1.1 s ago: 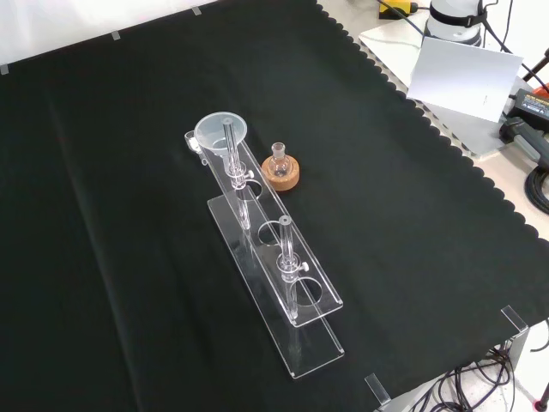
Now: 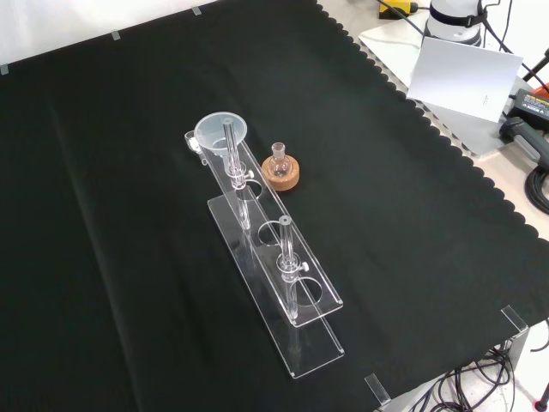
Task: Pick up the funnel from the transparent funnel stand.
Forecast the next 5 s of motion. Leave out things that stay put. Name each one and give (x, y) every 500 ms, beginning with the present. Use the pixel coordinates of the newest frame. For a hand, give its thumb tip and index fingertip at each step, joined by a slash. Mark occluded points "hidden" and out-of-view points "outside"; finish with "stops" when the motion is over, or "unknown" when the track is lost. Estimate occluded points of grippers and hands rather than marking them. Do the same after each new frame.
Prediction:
white five-fingered robot hand: outside outside (250, 10)/(185, 8) (226, 52)/(158, 49) (232, 65)/(165, 64) (244, 85)/(172, 87) (256, 104)/(180, 110) (268, 124)/(188, 133) (265, 130)/(186, 143) (264, 132)/(185, 145) (262, 133)/(183, 148)

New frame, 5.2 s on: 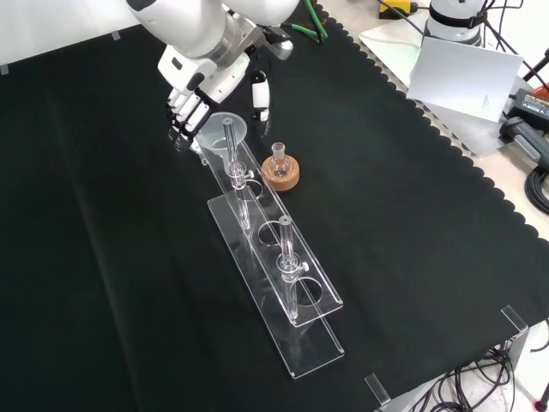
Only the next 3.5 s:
translucent plastic funnel: (220, 136) (220, 136) (220, 136) (220, 136) (223, 135) (228, 122) (229, 96) (237, 73)
white five-fingered robot hand: (262, 134)/(183, 148) (265, 136)/(183, 152) (266, 137)/(183, 154) (265, 141)/(184, 157) (264, 140)/(190, 154) (265, 131)/(196, 136) (267, 107)/(194, 106) (276, 84)/(202, 81)

